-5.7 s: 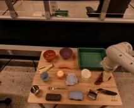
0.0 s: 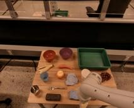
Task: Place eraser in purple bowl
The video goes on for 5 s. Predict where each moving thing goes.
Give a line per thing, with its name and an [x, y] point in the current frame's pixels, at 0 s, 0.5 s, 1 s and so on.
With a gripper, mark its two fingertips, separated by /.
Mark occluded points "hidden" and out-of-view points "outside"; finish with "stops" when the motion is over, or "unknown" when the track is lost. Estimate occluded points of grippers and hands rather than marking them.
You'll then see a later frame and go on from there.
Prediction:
robot's right gripper: outside/[76, 90] outside/[73, 92] outside/[71, 92] outside/[70, 92] outside/[60, 93] outside/[54, 93] outside/[56, 91] [58, 107]/[55, 91] [55, 106]/[53, 92] [57, 103]/[55, 93] [59, 105]/[56, 90]

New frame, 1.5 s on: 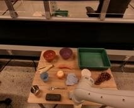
robot's right gripper: outside/[70, 92] outside/[60, 93] outside/[54, 93] outside/[56, 91] [58, 107]/[55, 91] [55, 106]/[53, 92] [57, 103]/[55, 93] [59, 105]/[56, 90] [58, 104]/[56, 90] [59, 105]/[57, 90] [60, 105]/[58, 89]

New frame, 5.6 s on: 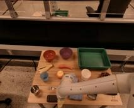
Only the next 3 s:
black rectangular eraser: [54, 99] [55, 93] [56, 87] [56, 82] [57, 76] [58, 70] [58, 66]
robot's right gripper: [59, 106]/[56, 89] [58, 105]/[56, 91] [57, 100]/[56, 96] [57, 96]/[57, 95] [58, 89]/[58, 87] [60, 74]/[60, 74] [60, 64]/[60, 63]

